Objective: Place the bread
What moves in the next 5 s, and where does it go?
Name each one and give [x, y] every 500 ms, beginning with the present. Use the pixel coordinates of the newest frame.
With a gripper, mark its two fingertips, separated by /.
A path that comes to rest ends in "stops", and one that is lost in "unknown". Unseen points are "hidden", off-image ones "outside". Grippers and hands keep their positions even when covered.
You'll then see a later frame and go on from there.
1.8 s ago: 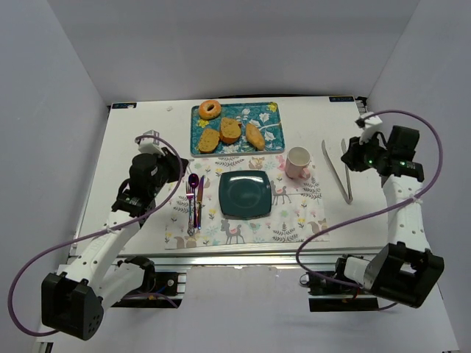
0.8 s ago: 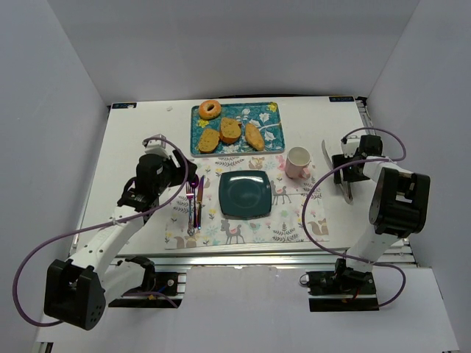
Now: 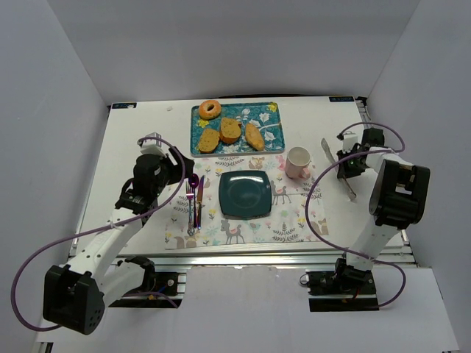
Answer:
metal tongs: [339, 168] [297, 113] [258, 126] [249, 134] [252, 138] [253, 140] [250, 142] [249, 144] [249, 145] [252, 151] [268, 182]
thick bread slice: [230, 130] [230, 130] [230, 130] [230, 130] [230, 130] [230, 130] [230, 130] [231, 130] [229, 131] [226, 135] [236, 172]
robot's right gripper: [340, 176]/[341, 176] [305, 126]/[308, 123] [260, 136]/[264, 131] [248, 145]/[252, 138] [254, 144]/[258, 137] [251, 146]/[255, 139] [250, 150]/[255, 142] [253, 150]/[256, 145] [253, 150]/[255, 147] [256, 154]/[258, 151] [280, 194]/[281, 190]

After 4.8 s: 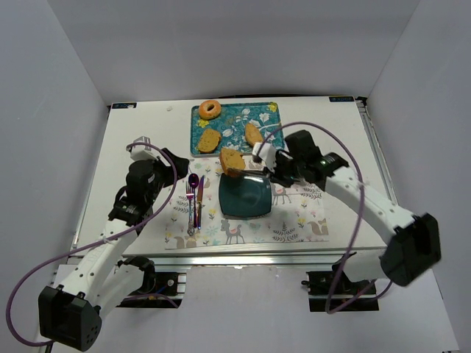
metal tongs: [263, 175] [274, 194] [273, 193] [260, 176] [249, 161] [240, 148] [238, 149] [238, 146] [270, 150] [284, 186] [287, 191]
thick bread slice: [232, 162] [241, 189] stops
seeded bread slice: [209, 140] [209, 140] [209, 140] [209, 140] [209, 140] [209, 140] [209, 140] [208, 138] [225, 142] [237, 182] [240, 193]
robot's right gripper: [271, 179]/[272, 176] [283, 205]/[284, 201] [279, 205]/[281, 197] [269, 187]/[270, 182] [242, 154]/[247, 151] [240, 152]/[247, 153] [237, 152]/[243, 154] [239, 149]/[241, 150] [275, 152]/[276, 151] [294, 205]/[295, 203] [290, 197]/[292, 196]

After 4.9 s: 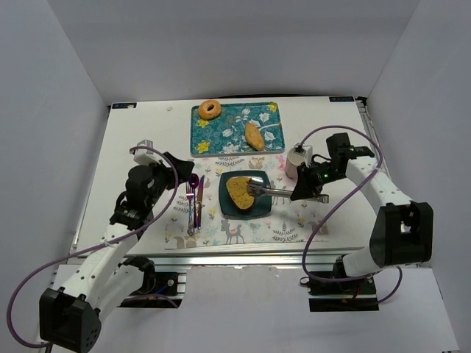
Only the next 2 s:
metal tongs: [286, 193] [287, 185] [294, 165] [348, 172] [342, 183]
robot's right gripper: [291, 198]/[292, 196] [290, 194]/[295, 190] [299, 167]/[299, 167] [349, 177]/[351, 177] [338, 194]/[359, 191]

